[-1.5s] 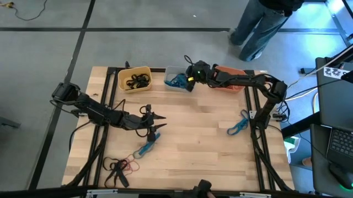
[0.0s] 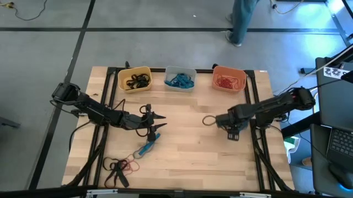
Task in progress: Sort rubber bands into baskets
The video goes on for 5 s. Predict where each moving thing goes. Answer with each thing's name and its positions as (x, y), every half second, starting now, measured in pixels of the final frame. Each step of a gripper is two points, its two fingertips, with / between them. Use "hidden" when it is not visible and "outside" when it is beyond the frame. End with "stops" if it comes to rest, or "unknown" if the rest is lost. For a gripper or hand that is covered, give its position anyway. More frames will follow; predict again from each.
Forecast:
thick blue rubber band: hidden hidden hidden (205, 118) (196, 104) (190, 84) (188, 77) (184, 80) stops
robot's right gripper: (232, 131)/(233, 124) (228, 132)/(229, 126) (220, 127)/(220, 127) (209, 113)/(209, 113) (197, 97)/(197, 97) (191, 75)/(191, 75) (189, 68)/(189, 68) (188, 74)/(191, 71) (193, 83)/(196, 78) (212, 106)/(214, 101) (226, 124)/(226, 118)

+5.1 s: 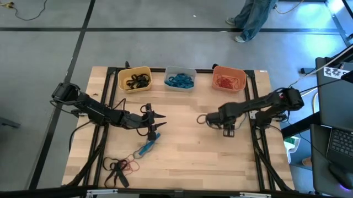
thin blue rubber band: (238, 120) hidden hidden hidden hidden (191, 98) (189, 93) (186, 86) (184, 80) stops
robot's right gripper: (229, 126)/(229, 120) (235, 134)/(236, 129) (232, 132)/(232, 131) (220, 129)/(220, 129) (199, 116)/(199, 116) (190, 100)/(190, 99) (185, 82)/(185, 82) (188, 68)/(189, 68) (185, 74)/(186, 74) (184, 77)/(186, 74) (189, 79)/(193, 74)

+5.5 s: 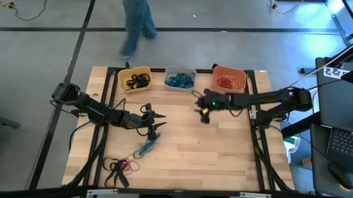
wide blue rubber band: (149, 144) (149, 144) (149, 144) (149, 144) (149, 144) (151, 141) (159, 130) (166, 112) (171, 94) (172, 81) (171, 82)
robot's left gripper: (166, 117)/(167, 123) (167, 122)/(168, 127) (159, 134)/(160, 139) (158, 133)/(159, 138) (157, 135)/(158, 138) (162, 135)/(162, 136) (168, 122)/(168, 123) (175, 107)/(175, 107) (178, 87)/(178, 87) (174, 69)/(174, 69) (174, 76)/(174, 76)
robot's right gripper: (194, 109)/(195, 103) (194, 124)/(195, 118) stops

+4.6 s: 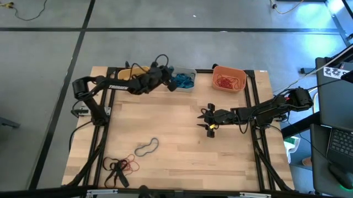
wide blue rubber band: (172, 79) (171, 82) (170, 83) (170, 83) (173, 92) (173, 94) (173, 94) (173, 94) hidden hidden (173, 94)
robot's left gripper: (174, 70)/(174, 70) (173, 77)/(174, 78) (172, 77)/(175, 82) (170, 75)/(173, 79) (172, 77)/(175, 82) (172, 96)/(176, 101) (175, 96)/(179, 99) (173, 95)/(176, 98) (175, 98)/(177, 102) (172, 100)/(173, 104) (174, 101)/(176, 104)

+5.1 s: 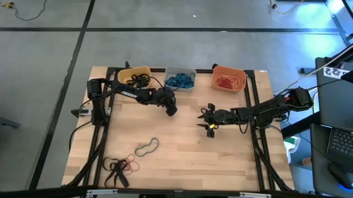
wide blue rubber band: (173, 94) (173, 94) hidden (172, 93) hidden hidden (170, 78) (171, 79) stops
robot's left gripper: (173, 102)/(175, 105) (175, 102)/(177, 105) (173, 104)/(175, 108) (173, 105)/(174, 107) (177, 103)/(177, 103) (183, 85)/(183, 86) (178, 70)/(179, 70) (177, 74)/(177, 74) (175, 64)/(175, 65) (172, 78)/(173, 79) (176, 79)/(178, 82)

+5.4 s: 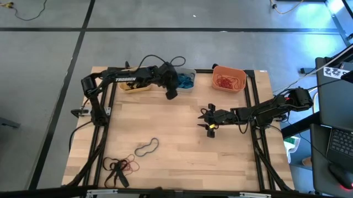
thin blue rubber band: (147, 147) (147, 147) (147, 147) (147, 147) (147, 146) (154, 136) (166, 107) (174, 80) (173, 72) (176, 76) (177, 78)
robot's left gripper: (175, 84)/(177, 88) (172, 106)/(173, 111) (166, 126)/(166, 132) (154, 136)/(154, 141) (157, 136)/(157, 139) (163, 124)/(163, 124) (174, 97)/(175, 98) (176, 73)/(177, 73) (175, 63)/(175, 63) (171, 72)/(173, 75) (170, 76)/(172, 80)

